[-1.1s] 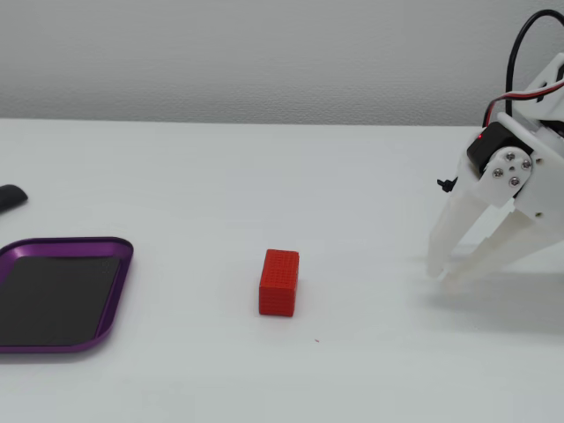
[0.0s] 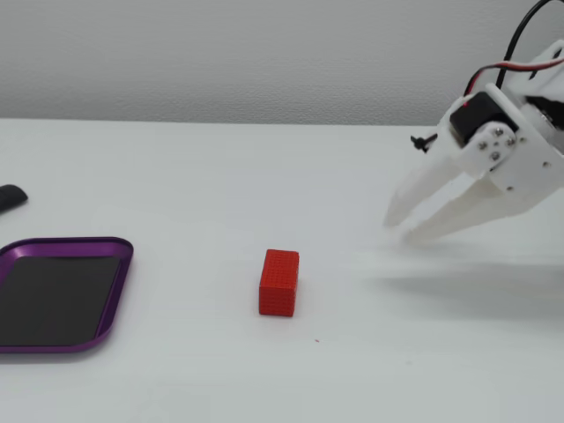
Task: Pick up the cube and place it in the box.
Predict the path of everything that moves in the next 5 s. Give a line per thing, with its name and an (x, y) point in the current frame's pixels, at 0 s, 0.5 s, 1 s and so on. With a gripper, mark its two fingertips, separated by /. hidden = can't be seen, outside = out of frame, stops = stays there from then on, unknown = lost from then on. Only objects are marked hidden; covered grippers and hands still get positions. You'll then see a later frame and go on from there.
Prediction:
red block: (279, 282) (279, 282) (279, 282) (279, 282) (301, 283) (251, 242) (180, 191) (117, 186) (76, 240) (80, 253) (53, 292)
white robot gripper: (387, 226)/(405, 241) (305, 194)/(365, 220) (250, 204)/(338, 232) (236, 274)/(329, 295) (270, 295)/(328, 306) (221, 248)/(268, 268) (149, 186)/(193, 220) (83, 180)/(125, 219) (41, 243)/(81, 276) (54, 249)/(100, 281) (66, 256)/(138, 291)

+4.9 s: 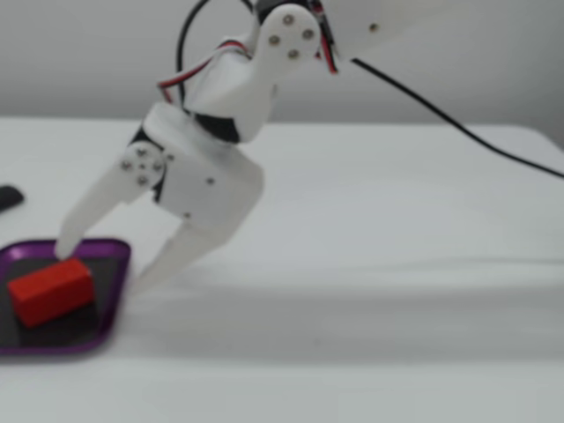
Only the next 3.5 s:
white robot gripper: (62, 256)/(132, 293) (132, 181)/(210, 222) (275, 87)/(342, 145) (381, 154)/(433, 212) (414, 266)/(455, 294) (447, 288)/(458, 295) stops

